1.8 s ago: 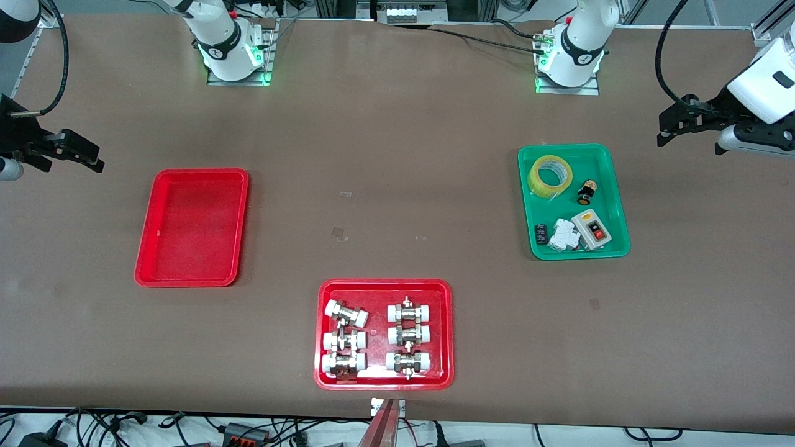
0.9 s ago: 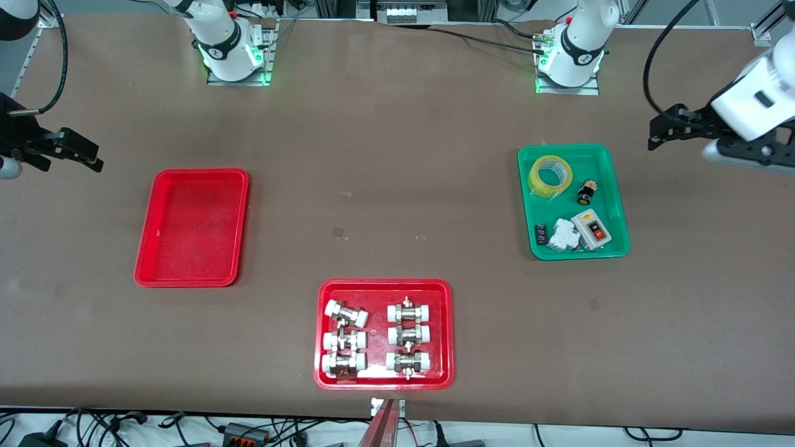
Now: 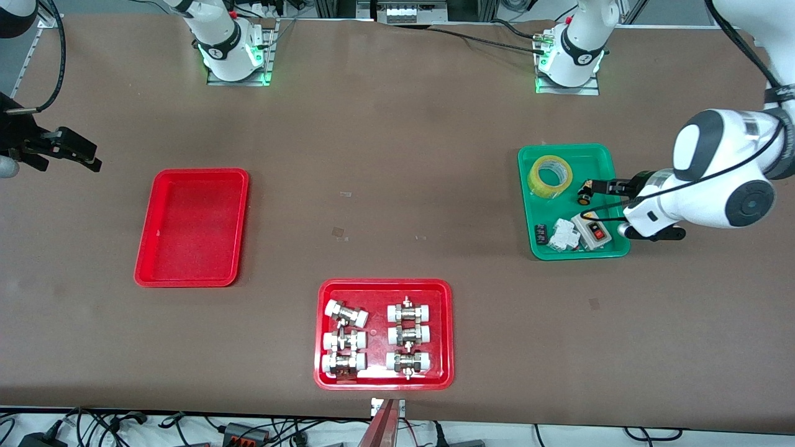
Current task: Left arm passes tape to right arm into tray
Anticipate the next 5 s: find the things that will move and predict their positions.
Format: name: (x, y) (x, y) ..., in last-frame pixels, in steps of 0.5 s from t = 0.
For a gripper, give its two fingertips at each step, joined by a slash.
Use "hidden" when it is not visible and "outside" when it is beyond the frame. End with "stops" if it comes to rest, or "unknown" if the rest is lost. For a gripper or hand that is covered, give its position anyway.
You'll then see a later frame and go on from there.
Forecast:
yellow tape roll: (550, 176) (550, 176) (550, 176) (550, 176) (549, 176) (550, 177) (544, 176) (507, 153) (448, 122) (408, 124) (396, 139)
robot's left gripper: (594, 184)/(630, 185) (567, 185)/(598, 180) (560, 180)/(590, 175) (557, 175)/(580, 172) (559, 173)/(569, 171) (561, 171)/(568, 171) (572, 179)/(579, 178) (531, 151)/(539, 152) (469, 111)/(477, 112) (419, 128)/(427, 128) (414, 133)/(421, 133)
robot's right gripper: (48, 167)/(97, 168) (49, 165)/(98, 166) (50, 163)/(98, 164) (50, 163)/(98, 164) (50, 163)/(98, 164) (50, 162)/(99, 163) (51, 161)/(99, 162) (51, 161)/(99, 162) (61, 162)/(109, 162) (125, 182)/(170, 176) (212, 185)/(249, 169)

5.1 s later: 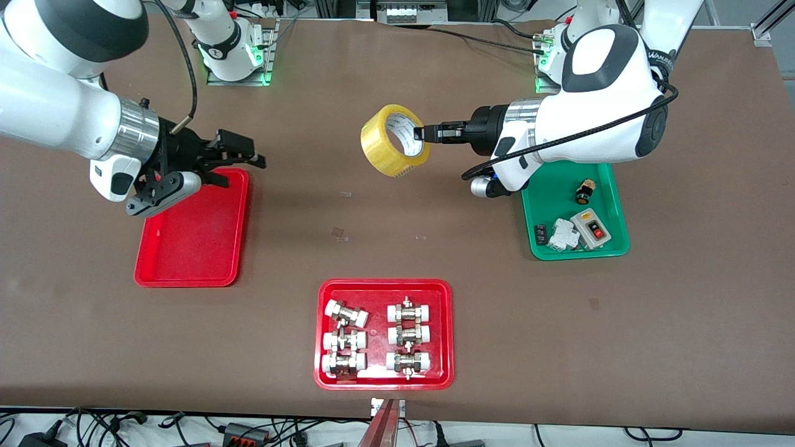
yellow tape roll: (395, 140) (395, 140) (395, 140) (395, 140) (395, 140) (395, 140) (395, 140) (395, 140) (393, 145) (297, 208) (226, 235)
robot's left gripper: (414, 134)/(422, 133) (415, 134)/(422, 134) (415, 134)/(422, 134) (415, 134)/(422, 134) (415, 134)/(422, 134) (415, 134)/(422, 134) (415, 134)/(422, 134) (414, 133)/(423, 133) (442, 134)/(470, 132) (515, 148)/(553, 145) (589, 155)/(631, 162)
robot's right gripper: (231, 183)/(264, 164) (313, 185)/(344, 160) (357, 158)/(394, 134) (360, 162)/(398, 140) (363, 150)/(400, 130) (361, 147)/(398, 128) (374, 144)/(395, 133) (374, 144)/(395, 133) (370, 149)/(391, 139) (301, 216)/(318, 215) (190, 232)/(199, 235)

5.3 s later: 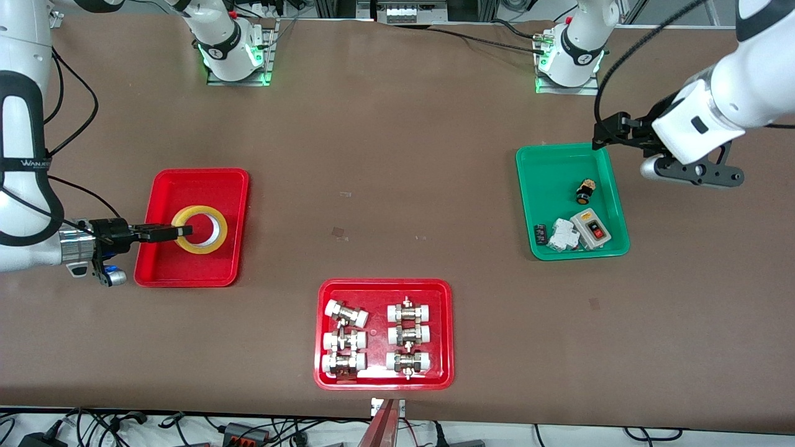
robot's left gripper: (594, 145)/(642, 152) (639, 149)/(687, 158) (688, 163)/(739, 170) (708, 164)/(763, 168) (695, 164)/(748, 163) (701, 167)/(753, 164) stops
robot's right gripper: (184, 227)/(192, 229) (181, 230)/(189, 230) (191, 229)/(198, 229) (183, 229)/(197, 228) (169, 241)/(193, 233) (113, 234)/(148, 231) (59, 206)/(107, 208) (43, 212)/(93, 213) (18, 218)/(73, 219) (19, 201)/(73, 203) (42, 176)/(92, 178)

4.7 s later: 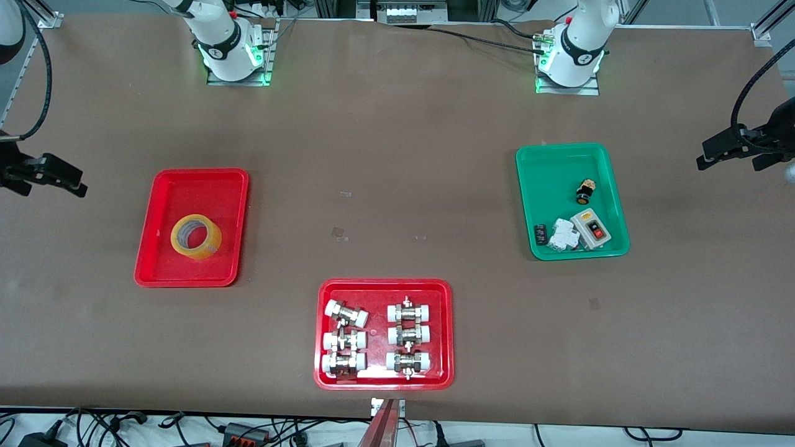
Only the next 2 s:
robot's right gripper: (31, 190)/(82, 192) (42, 175)/(92, 176) stops

